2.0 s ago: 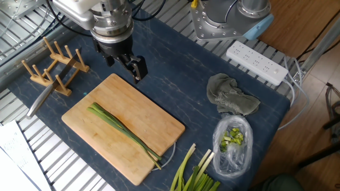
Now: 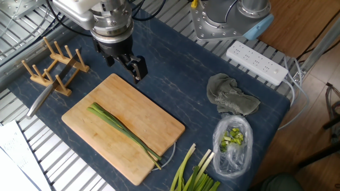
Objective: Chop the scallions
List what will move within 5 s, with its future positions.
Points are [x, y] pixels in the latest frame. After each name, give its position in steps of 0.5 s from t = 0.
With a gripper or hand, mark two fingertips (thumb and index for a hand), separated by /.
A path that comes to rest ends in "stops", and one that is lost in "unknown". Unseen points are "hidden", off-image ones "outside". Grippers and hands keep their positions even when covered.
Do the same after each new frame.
human hand on the right: outside outside outside outside outside [289, 166]/[288, 160] [253, 127]/[257, 123] [252, 131]/[256, 127] stops
gripper: [136, 78]/[113, 63] [136, 78]/[113, 63] [136, 78]/[113, 63] [127, 68]/[127, 68] [123, 62]/[123, 62] [104, 56]/[104, 56] [100, 54]/[100, 54] [99, 53]/[99, 53] [98, 53]/[98, 53] [98, 52]/[98, 52] [93, 58]/[82, 51]

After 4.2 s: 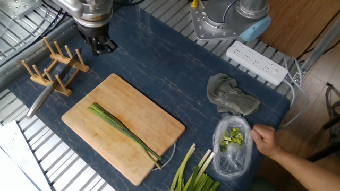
steel cleaver: [54, 86] [54, 86] [54, 86] [54, 86] [54, 86] [54, 86] [54, 86] [54, 86] [54, 85] [53, 85] [51, 79]
gripper: [98, 53]/[97, 52] [98, 52]/[97, 51] [87, 60]/[74, 53] [73, 63]/[60, 56] [70, 65]/[56, 59] [70, 70]/[56, 64] [68, 73]/[55, 68] [67, 74]/[55, 69] [64, 74]/[57, 70] [63, 71]/[62, 71] [62, 65]/[62, 64]

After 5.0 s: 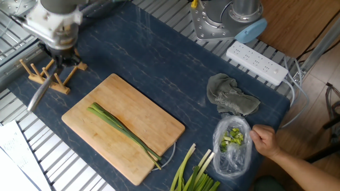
steel cleaver: [51, 79] [54, 61] [79, 67] [78, 76] [81, 75] [83, 76] [79, 80] [75, 97] [78, 106] [76, 111] [76, 112]
gripper: [62, 66]/[62, 66] [70, 45]/[69, 45] [96, 58]/[95, 58] [86, 66]/[85, 66] [88, 69]/[87, 69] [90, 69]/[90, 69] [87, 72]/[87, 72] [80, 90]/[80, 90] [83, 99]/[83, 99] [81, 106]/[81, 105] [82, 106]/[81, 106]

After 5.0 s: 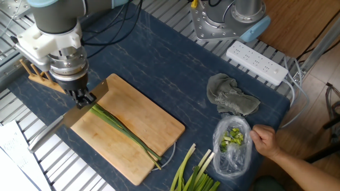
steel cleaver: [76, 112] [80, 109] [82, 109] [83, 109] [84, 109] [84, 110] [84, 110] [79, 116] [76, 120] [74, 123] [76, 123]
small bunch of green scallions: [121, 128] [121, 128] [121, 128] [121, 129] [121, 129] [121, 129] [121, 129] [120, 133] [118, 136] stops
gripper: [81, 106]/[81, 106] [85, 103]/[85, 103] [88, 103]/[88, 103] [90, 103]/[89, 103] [89, 104]/[89, 104] [89, 105]/[89, 105] [88, 107]/[87, 106] [86, 109]/[85, 109] [81, 117]/[81, 117] [80, 119]/[80, 119] [83, 119]/[83, 118]

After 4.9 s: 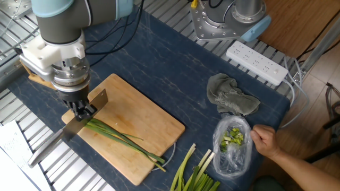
steel cleaver: [74, 124] [81, 119] [88, 115] [89, 113] [90, 111] [86, 115] [82, 120] [80, 124] [83, 119] [86, 112] [88, 106]
human hand on the right: [251, 132]/[254, 127] [253, 125]/[257, 119] [254, 119]/[260, 110] [256, 124]/[262, 117] [258, 129]/[263, 124] [259, 124]/[264, 121] [259, 120]/[264, 118] [258, 121]/[263, 119] [256, 116]/[261, 114] [254, 110]/[259, 109] [256, 110]/[260, 109]
gripper: [82, 119]/[82, 119] [87, 115]/[87, 115] [91, 111]/[91, 111] [93, 105]/[93, 105] [95, 107]/[94, 106] [92, 110]/[92, 110] [86, 117]/[86, 117] [85, 119]/[85, 119] [88, 115]/[87, 115] [93, 105]/[93, 105] [94, 99]/[93, 98]

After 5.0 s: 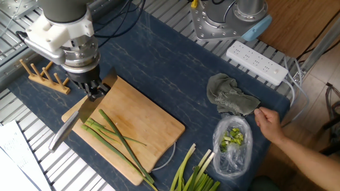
steel cleaver: [88, 106] [90, 106] [89, 108] [92, 108] [94, 108] [91, 111] [86, 113] [87, 114] [88, 115] [86, 117] [86, 118]
small bunch of green scallions: [117, 143] [117, 143] [117, 143] [120, 141] [122, 139] stops
human hand on the left: outside outside [122, 127]/[93, 140] [120, 127]/[99, 134] [120, 128]/[106, 131] [129, 133]/[113, 138] [164, 147]/[146, 152] [191, 160]/[172, 162] [144, 142]/[128, 145] [116, 125]/[103, 126] [116, 126]/[103, 127]
gripper: [94, 99]/[93, 98] [97, 98]/[97, 98] [96, 100]/[96, 100] [94, 102]/[94, 102] [102, 102]/[102, 101] [98, 104]/[97, 103] [91, 107]/[90, 106] [91, 109]/[91, 108] [92, 111]/[91, 110] [90, 113]/[90, 112] [90, 113]/[90, 113]

